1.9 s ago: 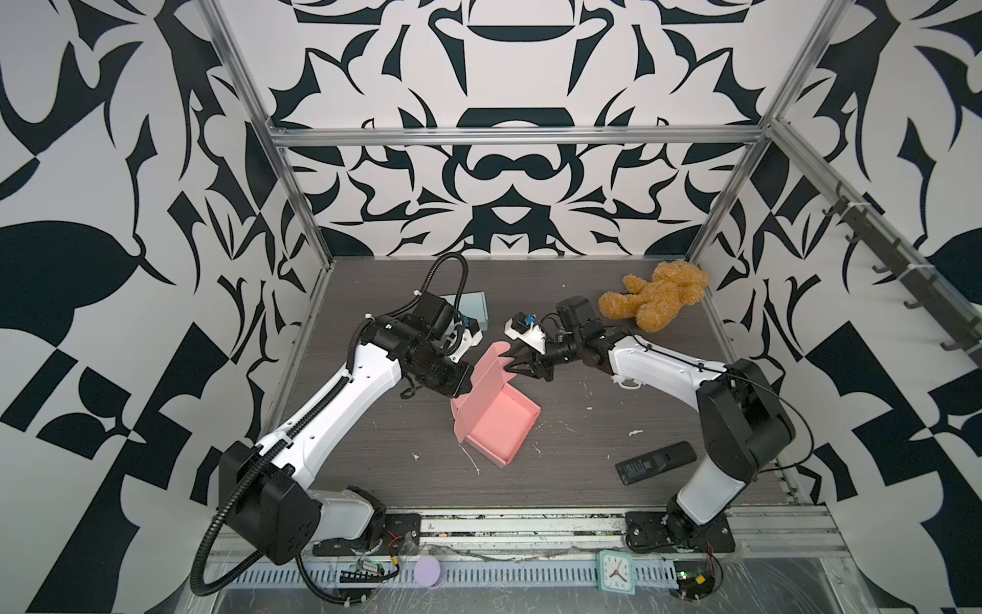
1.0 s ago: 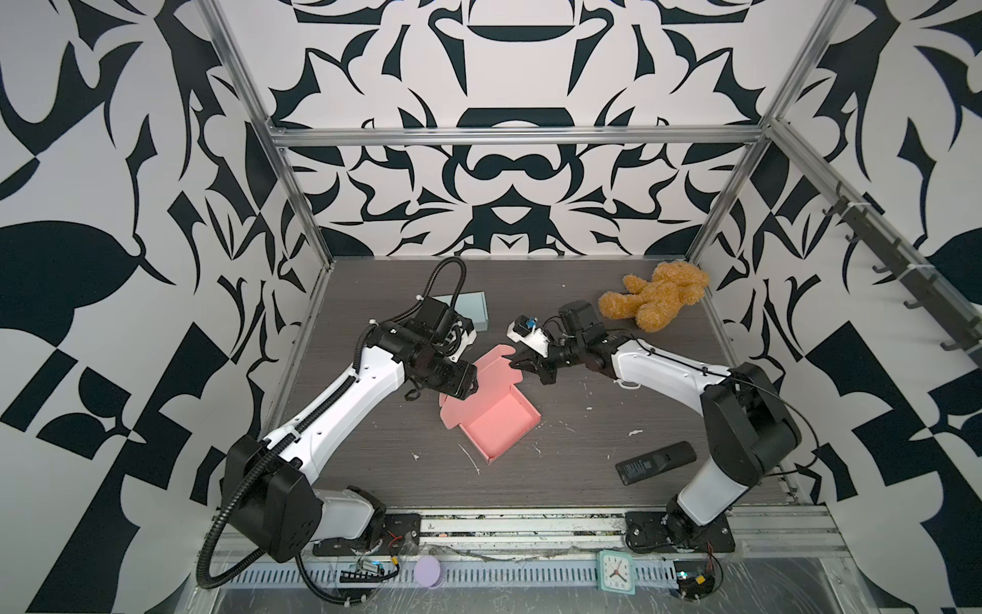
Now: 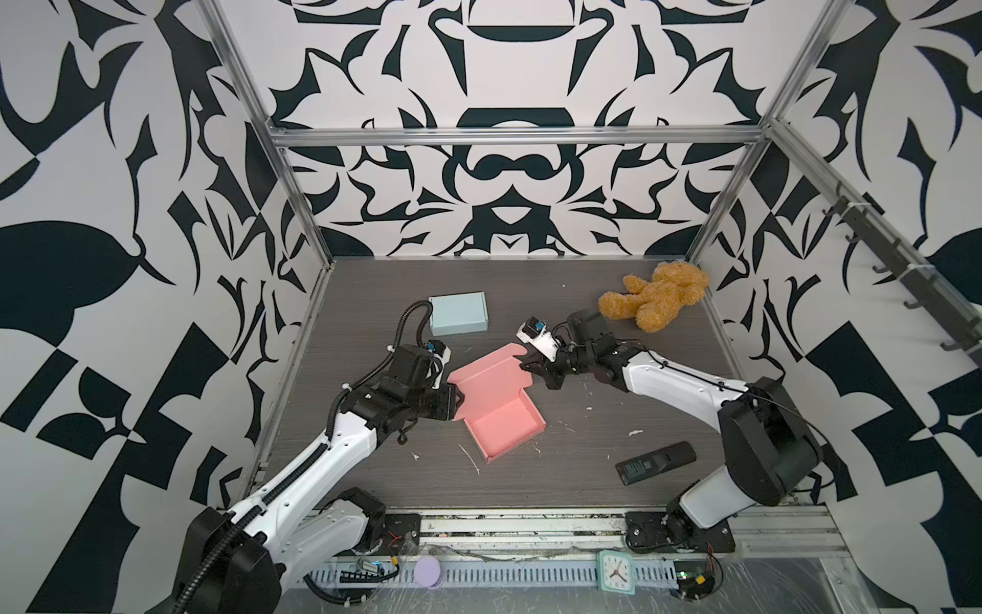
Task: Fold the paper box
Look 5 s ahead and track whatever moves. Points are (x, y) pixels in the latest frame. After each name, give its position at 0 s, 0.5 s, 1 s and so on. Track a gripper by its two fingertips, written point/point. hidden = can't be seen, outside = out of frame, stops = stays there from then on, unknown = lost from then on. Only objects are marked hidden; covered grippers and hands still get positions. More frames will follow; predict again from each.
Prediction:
pink paper box: (497, 401) (497, 399) (497, 399) (495, 398) (491, 393) (487, 386) (483, 379) (483, 371) (489, 368) (502, 378) (508, 387)
robot's left gripper: (446, 396)/(463, 398) (449, 397)/(460, 399) (450, 399)/(456, 400) (452, 399)/(454, 399) (451, 390)/(453, 390) (452, 374)/(454, 374) (452, 363)/(454, 363) (454, 356)/(456, 356) (459, 367)/(462, 367) (467, 374)/(469, 374) (472, 388)/(475, 389)

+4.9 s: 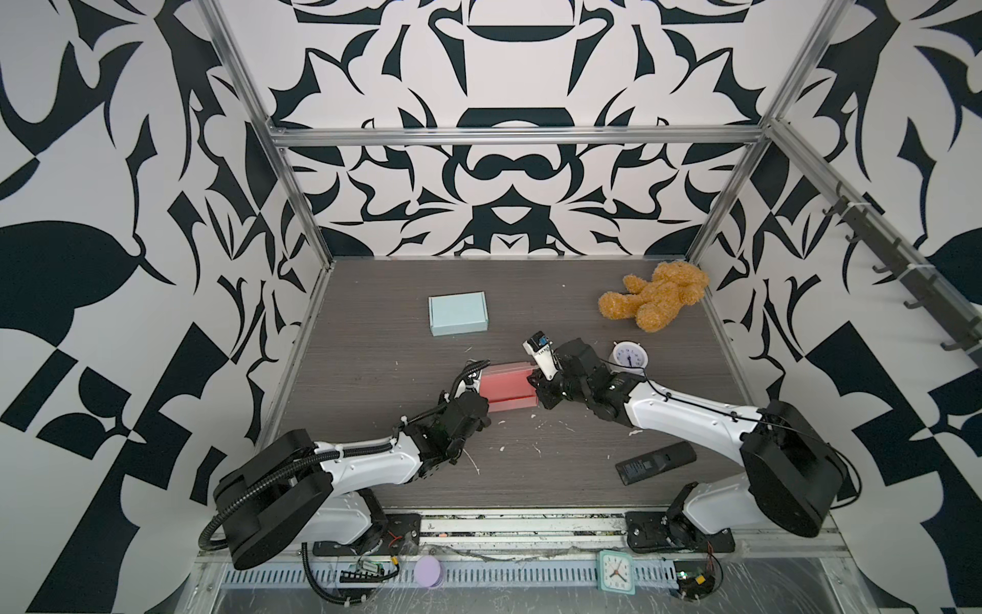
robot's left gripper: (472, 385)/(475, 386) (476, 394)/(479, 395) (477, 395)/(481, 397) (465, 393)/(502, 406) (455, 403)/(496, 415) (451, 377)/(492, 378) (453, 372)/(488, 365) (457, 382)/(487, 376) (461, 388)/(486, 383) stops
robot's right gripper: (528, 380)/(532, 377) (533, 395)/(544, 387) (545, 399)/(563, 385) (548, 368)/(569, 355) (543, 369)/(566, 356) (536, 369)/(557, 358) (530, 373)/(550, 363) (529, 378)/(548, 370) (528, 382)/(546, 373) (527, 387)/(546, 379) (527, 389)/(545, 381)

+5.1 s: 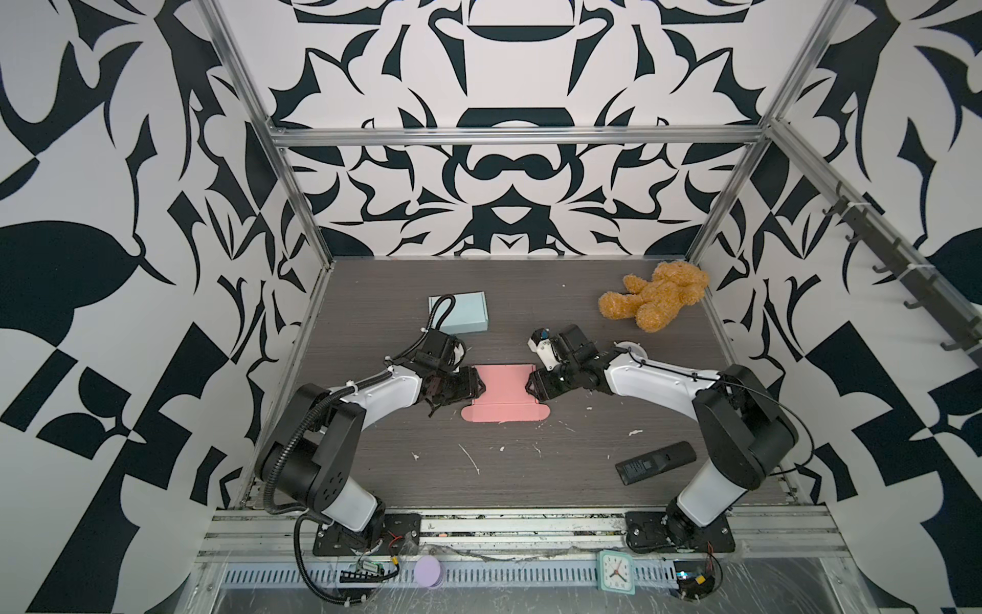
robot's left gripper: (465, 393)/(484, 388) (461, 394)/(484, 389) (456, 388)/(482, 384) (463, 406)/(490, 403) (464, 413)/(490, 411) (466, 412)/(492, 409) (471, 416)/(496, 414) stops
robot's right gripper: (527, 389)/(545, 382) (527, 390)/(547, 382) (531, 384)/(555, 375) (532, 413)/(562, 402) (523, 420)/(552, 410) (518, 423)/(545, 413) stops

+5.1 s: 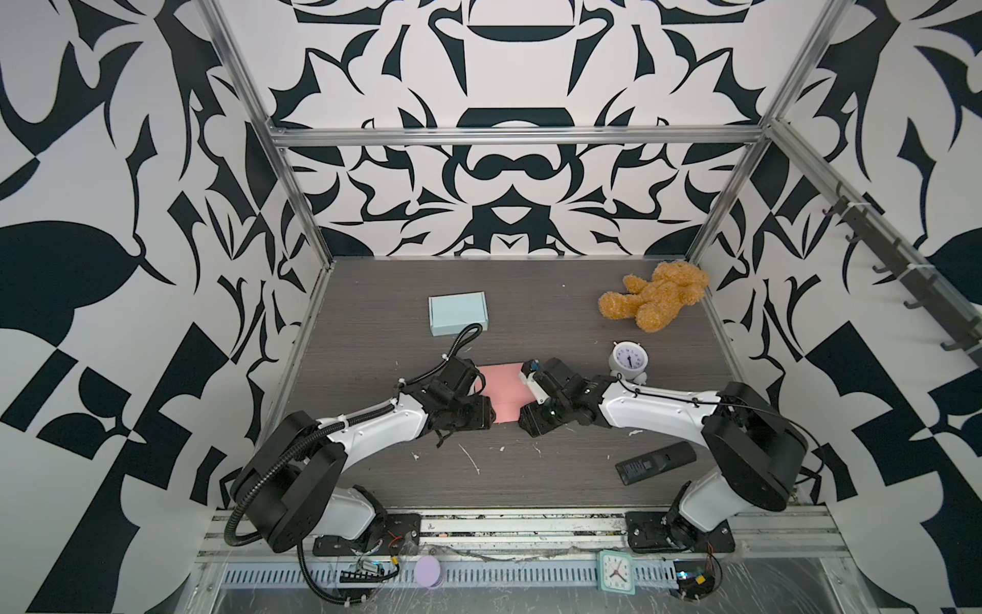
robot's left gripper: (475, 419)/(495, 417) (472, 418)/(496, 417) (465, 411)/(491, 409) (466, 361)/(493, 360) (481, 355)/(506, 355) (486, 364)/(507, 364) (484, 369)/(504, 369) (479, 388)/(500, 386) (477, 404)/(499, 400) (476, 414)/(498, 410) (480, 424)/(503, 420)
robot's right gripper: (520, 424)/(540, 414) (520, 422)/(541, 412) (519, 421)/(547, 406) (516, 417)/(544, 400) (517, 417)/(544, 400) (519, 415)/(543, 400) (521, 412)/(545, 397) (531, 404)/(556, 391) (534, 401)/(560, 389) (545, 406)/(567, 396) (546, 422)/(554, 419)

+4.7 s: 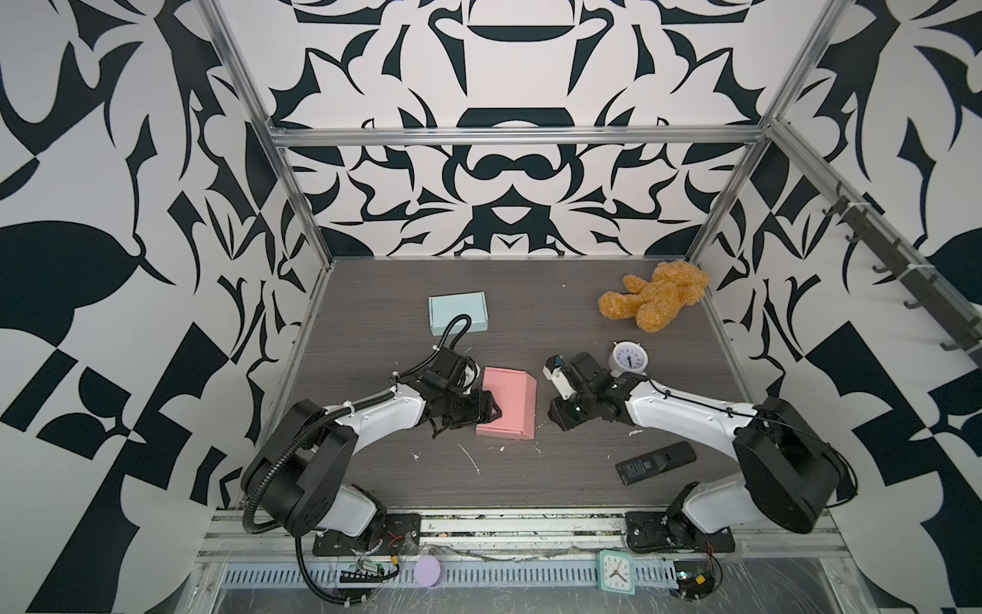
robot's left gripper: (478, 419)/(501, 415) (483, 426)/(506, 423) (487, 430)/(511, 426) (491, 431)/(514, 426) (484, 434)/(510, 429) (471, 420)/(498, 414) (480, 394)/(504, 387) (487, 391)/(508, 385) (488, 392)/(509, 385) (486, 392)/(509, 384) (468, 402)/(498, 395)
robot's right gripper: (550, 416)/(561, 411) (544, 424)/(550, 421) (538, 428)/(544, 426) (535, 429)/(540, 426) (538, 429)/(545, 426) (543, 405)/(547, 403) (540, 392)/(542, 391) (533, 388)/(535, 388) (529, 390)/(532, 390) (531, 396)/(538, 393) (535, 386)/(556, 376)

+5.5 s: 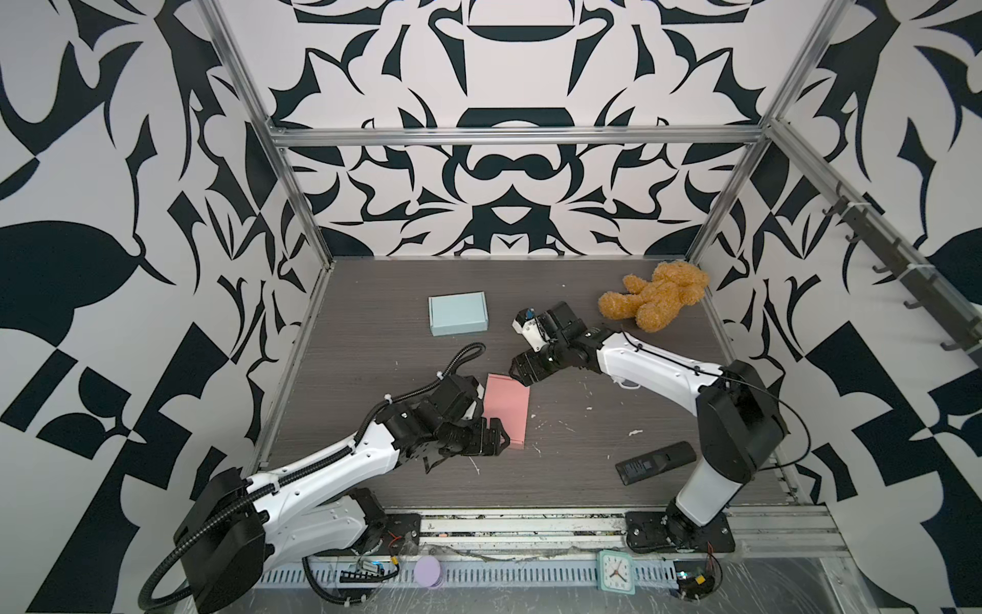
pink paper box: (505, 411) (505, 411) (505, 411) (508, 405) (512, 397) (520, 385) (528, 365) (531, 352) stops
robot's left gripper: (474, 443)/(508, 442) (483, 457)/(517, 457) (490, 449)/(522, 448) (484, 434)/(512, 430) (484, 415)/(510, 410) (491, 395)/(516, 391) (501, 370)/(525, 366) (502, 355)/(528, 350) (492, 359)/(523, 352) (475, 367)/(507, 361) (461, 384)/(494, 378)
robot's right gripper: (511, 374)/(536, 361) (501, 386)/(523, 375) (499, 388)/(519, 379) (509, 388)/(527, 379) (522, 391)/(541, 385) (532, 386)/(551, 381) (540, 369)/(560, 367) (538, 354)/(560, 353) (540, 348)/(571, 345) (537, 378)/(569, 368) (524, 390)/(556, 381)

